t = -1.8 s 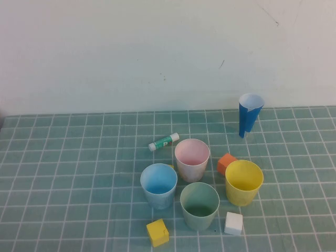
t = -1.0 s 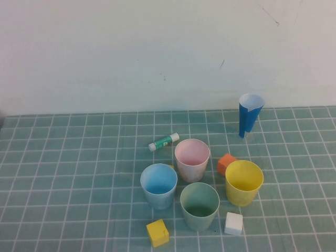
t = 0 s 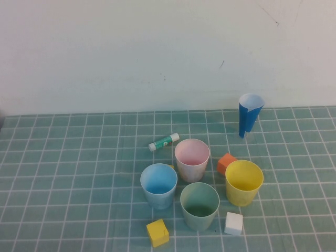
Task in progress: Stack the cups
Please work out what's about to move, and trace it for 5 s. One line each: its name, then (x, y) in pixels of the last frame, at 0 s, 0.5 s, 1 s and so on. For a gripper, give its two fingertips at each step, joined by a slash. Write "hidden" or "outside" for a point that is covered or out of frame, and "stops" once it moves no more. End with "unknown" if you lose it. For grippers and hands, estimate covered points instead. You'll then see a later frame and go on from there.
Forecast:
light blue cup: (159, 186) (159, 186) (159, 186) (159, 186) (159, 186) (159, 186) (159, 186) (159, 186) (159, 186) (159, 186) (156, 177)
robot's left gripper: outside outside outside outside outside (33, 239)/(33, 239) (55, 172)/(55, 172) (114, 166)/(114, 166) (121, 166)/(141, 174) (130, 180)/(151, 187) (147, 174)/(149, 175)

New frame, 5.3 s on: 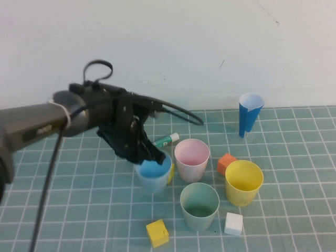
light blue cup: (153, 171) (173, 138) (188, 137) (191, 151) (190, 156) stops
robot's left gripper: (141, 161)/(142, 162) (150, 117)/(151, 118) (180, 121)/(180, 122) (180, 137)/(180, 137) (171, 131)/(184, 135) (142, 108)/(142, 108) (79, 177)/(79, 177) (62, 193)/(62, 193) (52, 246)/(52, 246) outside outside
robot's right gripper: outside outside outside outside outside outside outside outside (284, 167)/(295, 158) (249, 172)/(269, 161) (254, 179)/(257, 177)

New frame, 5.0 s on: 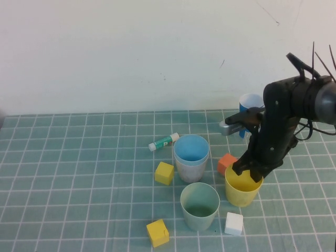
light blue cup: (192, 156) (192, 156) (192, 156) (192, 156) (192, 156) (193, 158) (209, 112) (207, 167) (203, 189) stops
pink cup: (191, 160) (191, 160) (191, 160) (191, 160) (191, 160) (192, 162) (208, 117) (207, 171) (203, 193) stops
yellow cup: (243, 184) (250, 135) (226, 164) (203, 198) stops
robot's right gripper: (254, 179)/(257, 177) (261, 128)/(261, 127) (219, 159)/(220, 158) (207, 171)/(219, 161) (203, 142)/(219, 135) (200, 154)/(204, 153) (218, 109)/(219, 108) (216, 162)/(217, 161) (211, 172)/(218, 165) (203, 140)/(203, 140) (272, 173)/(272, 173)

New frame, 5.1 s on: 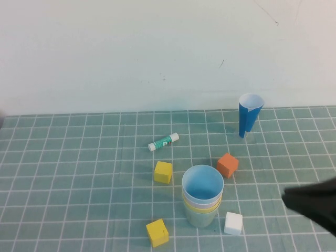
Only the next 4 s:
robot's right gripper: (284, 192)/(284, 192) outside outside outside outside outside stops

